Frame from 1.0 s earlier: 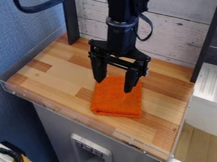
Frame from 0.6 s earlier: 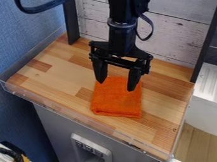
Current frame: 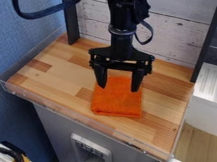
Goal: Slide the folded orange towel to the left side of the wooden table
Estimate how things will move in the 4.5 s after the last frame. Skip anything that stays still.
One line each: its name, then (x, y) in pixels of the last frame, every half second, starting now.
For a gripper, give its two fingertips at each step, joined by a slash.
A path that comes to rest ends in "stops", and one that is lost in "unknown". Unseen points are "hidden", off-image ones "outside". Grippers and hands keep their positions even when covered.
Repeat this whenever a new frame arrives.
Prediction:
folded orange towel: (117, 97) (117, 97) (117, 97) (117, 97) (117, 97) (116, 97) (115, 97) (95, 87) (74, 78) (62, 74)
black robot gripper: (103, 88)/(134, 92) (104, 85)/(134, 86) (108, 84)/(130, 85) (114, 85)/(124, 85) (117, 88)/(121, 88) (118, 96)/(121, 96) (119, 104)/(122, 104) (96, 95)/(99, 95) (74, 85)/(76, 86) (60, 81)/(63, 82)

